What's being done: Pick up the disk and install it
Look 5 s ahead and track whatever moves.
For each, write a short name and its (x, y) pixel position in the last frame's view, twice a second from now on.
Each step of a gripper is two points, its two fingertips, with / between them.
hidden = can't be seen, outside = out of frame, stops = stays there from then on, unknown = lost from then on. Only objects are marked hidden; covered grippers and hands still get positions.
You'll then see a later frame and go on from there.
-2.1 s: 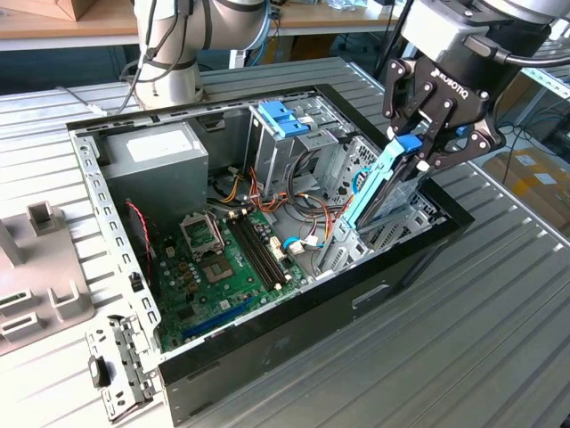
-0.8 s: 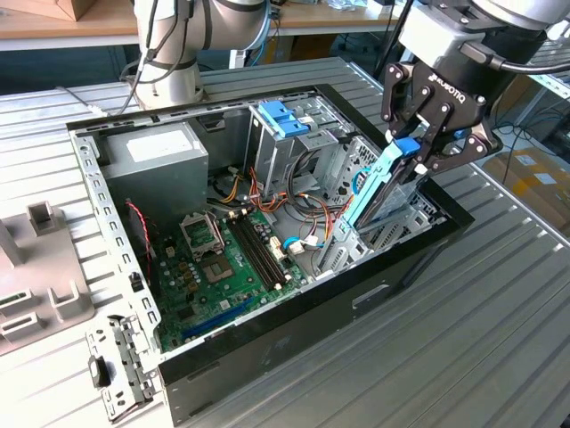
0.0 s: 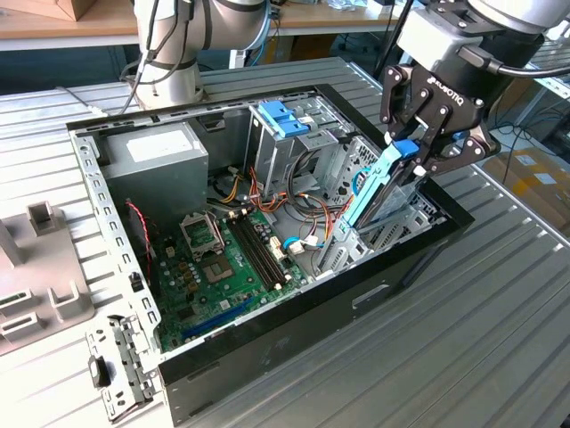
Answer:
hard disk in blue caddy: (398, 178) (397, 179) (396, 181) (396, 182) (385, 197) (372, 216) (362, 232) stops
gripper: (389, 162)/(404, 178) (388, 163)/(403, 179) (388, 164)/(403, 180) (387, 165)/(402, 181) (387, 166)/(402, 182) (386, 166)/(401, 183) (383, 162)/(406, 186) (383, 162)/(405, 186) (389, 170)/(398, 180) (393, 175)/(393, 175) (393, 175)/(393, 176)

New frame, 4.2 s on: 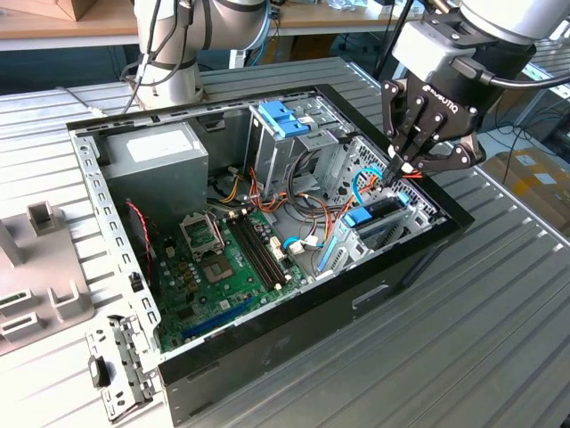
gripper: (391, 173)/(395, 178) (393, 175)/(393, 175) (393, 175)/(393, 176) (393, 175)/(393, 176) (394, 175)/(395, 176) (397, 175)/(397, 175) (398, 174)/(399, 175) (400, 175)/(400, 176) (403, 176)/(403, 176) (405, 175)/(406, 176) (409, 175)/(409, 175)

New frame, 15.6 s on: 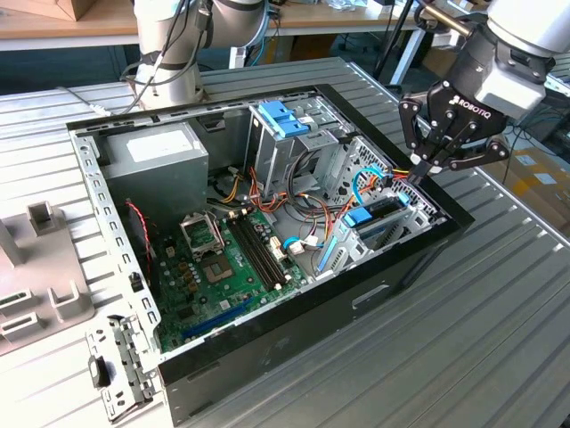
gripper: (415, 176)/(415, 176) (415, 176)/(415, 176) (415, 176)/(415, 176) (415, 176)/(415, 176) (415, 176)/(415, 177) (415, 177)/(415, 177) (415, 177)/(415, 177) (415, 177)/(415, 177) (415, 177)/(415, 178) (410, 176)/(420, 179) (403, 174)/(427, 180)

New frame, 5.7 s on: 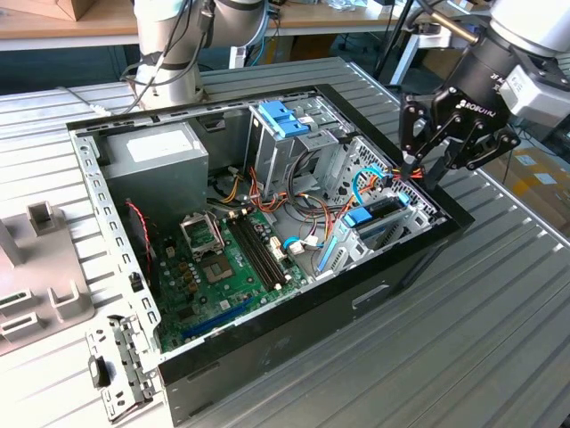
gripper: (406, 173)/(430, 179) (409, 172)/(433, 178) (414, 170)/(437, 176) (420, 169)/(442, 174) (424, 167)/(447, 173) (430, 166)/(452, 171) (432, 166)/(454, 171) (430, 165)/(451, 170) (427, 164)/(448, 169) (424, 164)/(445, 169) (423, 165)/(443, 169)

